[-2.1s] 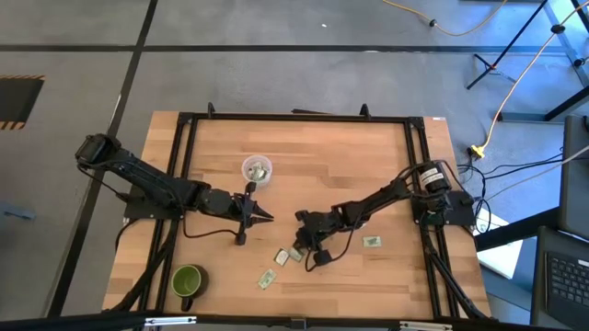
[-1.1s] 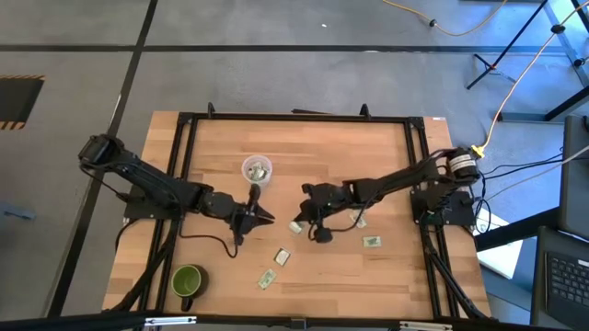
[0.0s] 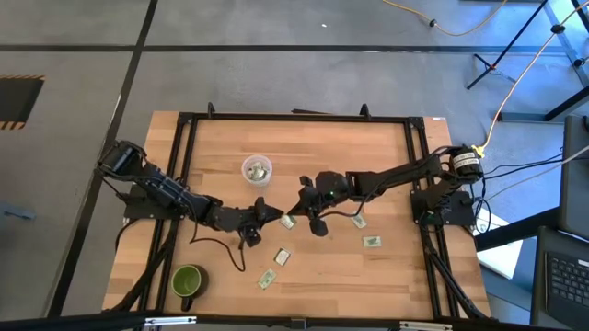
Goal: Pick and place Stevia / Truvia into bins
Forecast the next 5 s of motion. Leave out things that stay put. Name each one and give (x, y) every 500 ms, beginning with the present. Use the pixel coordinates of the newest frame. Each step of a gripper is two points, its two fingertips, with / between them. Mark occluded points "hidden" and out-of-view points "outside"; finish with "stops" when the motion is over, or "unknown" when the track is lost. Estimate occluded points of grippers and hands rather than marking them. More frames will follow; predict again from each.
green and white sweetener packet: (288, 221) (288, 222) (288, 222) (279, 197) (270, 173) (262, 171) stops
robot's left gripper: (283, 213)/(282, 216) (285, 219)/(283, 221) (284, 220)/(283, 221) (284, 217)/(284, 217) (269, 171)/(270, 172) (259, 170)/(259, 170) (258, 167)/(258, 171) (259, 166)/(260, 169) (259, 167)/(260, 169) (259, 168)/(260, 170) (279, 196)/(278, 200)
robot's right gripper: (289, 215)/(289, 215) (288, 214)/(288, 214) (287, 214)/(287, 214) (290, 214)/(288, 207) (320, 209)/(320, 200) (323, 215)/(323, 205) (342, 220)/(343, 211) (351, 217)/(352, 212) (354, 217)/(355, 213) (353, 216)/(353, 215) (317, 213)/(317, 212)

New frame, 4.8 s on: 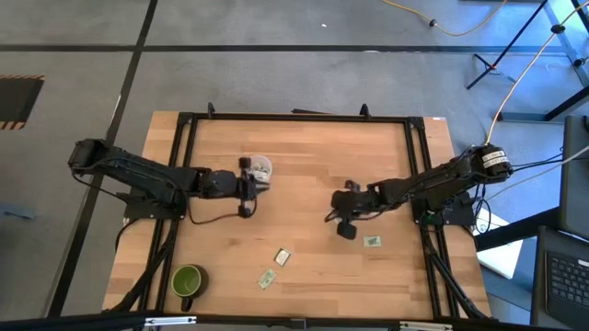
green and white sweetener packet: hidden (314, 213) (308, 210) (306, 211) (299, 198) (291, 185) (262, 172) (257, 170) stops
robot's left gripper: (269, 184)/(269, 187) (290, 205)/(289, 208) (300, 206)/(299, 207) (302, 205)/(301, 206) (301, 204)/(301, 204) (287, 184)/(287, 184) (259, 180)/(259, 180) (252, 177)/(252, 177) (251, 171)/(251, 171) (250, 170)/(252, 173) (257, 155)/(260, 159)
robot's right gripper: (335, 212)/(335, 212) (309, 208)/(309, 208) (304, 202)/(304, 202) (302, 203)/(302, 203) (302, 204)/(302, 203) (309, 207)/(310, 197) (321, 214)/(323, 205) (323, 225)/(325, 215) (323, 225)/(324, 215) (330, 225)/(332, 216) (348, 236)/(349, 226)

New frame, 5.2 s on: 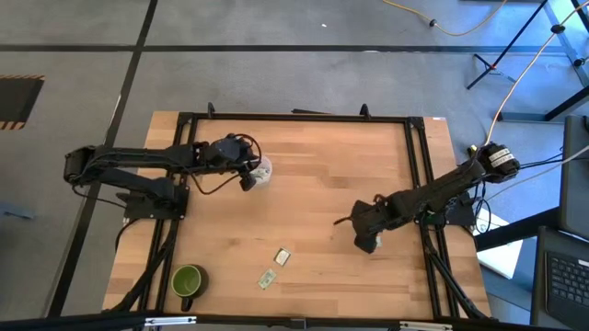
green and white sweetener packet: (372, 242) (372, 242) (372, 242) (372, 242) hidden hidden (304, 223) (302, 228) (300, 230) (296, 223) (292, 213)
robot's left gripper: (259, 158)/(260, 162) (260, 161)/(261, 165) (260, 161)/(261, 165) (260, 161)/(261, 165) (260, 161)/(261, 165) (275, 173)/(275, 179) (292, 201)/(290, 207) (298, 212)/(295, 219) (299, 220)/(296, 227) (298, 225)/(295, 232) (296, 230)/(296, 230)
robot's right gripper: (361, 231)/(365, 222) (363, 237)/(366, 230) (365, 239)/(367, 235) (368, 236)/(368, 236) (355, 227)/(355, 227) (310, 207)/(310, 207) (298, 224)/(298, 224) (297, 235)/(297, 235) (296, 234)/(296, 234) stops

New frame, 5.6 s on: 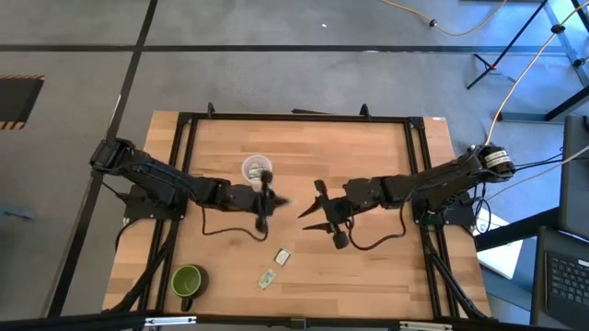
green and white sweetener packet: (288, 201) (270, 182) (259, 171) stops
white sweetener packet: (282, 257) (282, 257) (282, 257) (282, 257) (282, 257) (282, 257) (282, 257) (282, 257) (281, 247) (279, 232) (268, 192)
robot's left gripper: (291, 204)/(291, 205) (265, 170)/(265, 170) (258, 169)/(258, 170) (271, 185)/(271, 189) (284, 240)/(283, 242) (283, 245)/(281, 251) (285, 246)/(283, 250) (285, 247)/(283, 252) (280, 250)/(280, 251) (280, 249)/(280, 249) (266, 184)/(266, 184)
robot's right gripper: (302, 228)/(298, 217) (304, 232)/(300, 221) (305, 232)/(301, 222) (309, 233)/(306, 222) (312, 233)/(309, 223) stops

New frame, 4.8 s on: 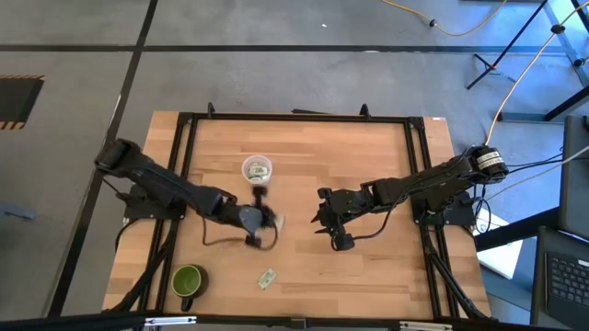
white sweetener packet: (278, 223) (261, 174) (260, 172) (262, 173) (260, 173) (252, 174) stops
robot's left gripper: (278, 222)/(278, 222) (257, 167)/(257, 167) (252, 168)/(252, 168) (251, 168)/(251, 168) (260, 167)/(260, 167) (274, 235)/(271, 241) (274, 259)/(272, 264) (272, 267)/(270, 272) stops

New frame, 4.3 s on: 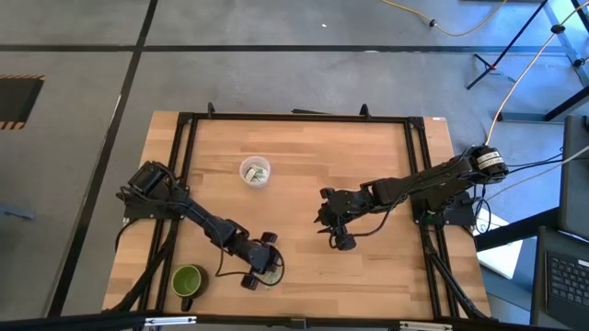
green and white sweetener packet: (271, 278) (269, 275) (265, 264) (260, 212) (257, 169) stops
robot's left gripper: (271, 270)/(270, 272) (268, 272)/(268, 272) (272, 265)/(272, 265) (264, 203)/(264, 203) (258, 174)/(258, 174) (256, 170)/(256, 170) (253, 164)/(253, 165) (248, 150)/(249, 153) (245, 150)/(247, 153) (233, 153)/(234, 156) (228, 153)/(229, 156)
robot's right gripper: (319, 233)/(315, 223) (319, 233)/(316, 223) (319, 233)/(316, 223) (319, 232)/(315, 223) (319, 228)/(315, 218) (320, 227)/(317, 217) (321, 227)/(318, 217) (324, 222)/(322, 212) (344, 197)/(343, 187) (363, 185)/(362, 176) (370, 172)/(371, 163)

